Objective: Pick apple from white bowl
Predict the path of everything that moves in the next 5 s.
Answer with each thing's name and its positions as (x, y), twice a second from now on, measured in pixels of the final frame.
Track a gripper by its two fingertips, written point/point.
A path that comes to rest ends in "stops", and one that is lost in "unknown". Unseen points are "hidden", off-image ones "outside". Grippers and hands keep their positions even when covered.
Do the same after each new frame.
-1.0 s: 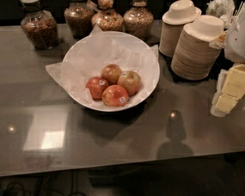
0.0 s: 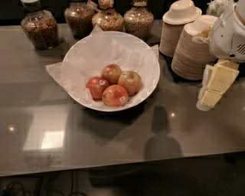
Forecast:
robot gripper with yellow fingers: (202, 108)/(194, 39) (195, 108)/(185, 41) (188, 107)/(180, 42) (171, 99)/(166, 40) (158, 90)/(154, 42) (152, 85)/(148, 47) (145, 79)/(141, 53) (143, 85)/(137, 51) (137, 88)/(130, 54) (134, 90)/(128, 60) (134, 92)/(127, 63)

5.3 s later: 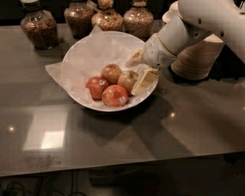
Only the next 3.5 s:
yellow-red apple with sticker: (129, 83) (129, 83) (129, 82) (129, 82) (129, 82) (128, 79) (123, 68) (121, 63)
robot gripper with yellow fingers: (133, 93)/(127, 65) (132, 96)/(126, 70) (131, 96)/(126, 72) (131, 95)/(126, 71) (130, 94)/(126, 71) (129, 90)/(125, 68) (125, 81)/(121, 54) (125, 77)/(117, 48)

